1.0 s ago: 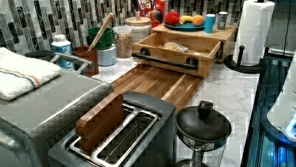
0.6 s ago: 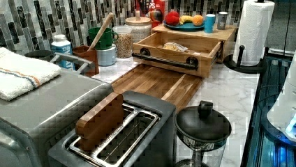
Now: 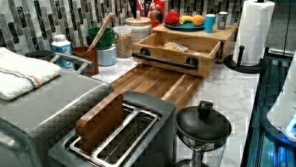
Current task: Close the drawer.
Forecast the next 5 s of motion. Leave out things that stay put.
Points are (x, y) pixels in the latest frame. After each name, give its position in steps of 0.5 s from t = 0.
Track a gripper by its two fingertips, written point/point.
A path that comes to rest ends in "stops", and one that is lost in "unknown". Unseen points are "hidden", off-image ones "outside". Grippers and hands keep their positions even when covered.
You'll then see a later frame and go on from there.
wooden drawer with black handle: (179, 52) (179, 52) (179, 52) (179, 52) (179, 52) (179, 52) (179, 52) (180, 51) (182, 50) (187, 45) (191, 43)
black robot gripper: (135, 18)/(146, 15) (136, 32)/(152, 27) (140, 38)/(146, 36) (139, 43)/(142, 43) (145, 61)/(146, 61) (158, 78)/(160, 77) (160, 78)/(162, 77) (160, 73)/(161, 72) (162, 68)/(164, 68) (168, 63)/(170, 62) (172, 58)/(174, 58)

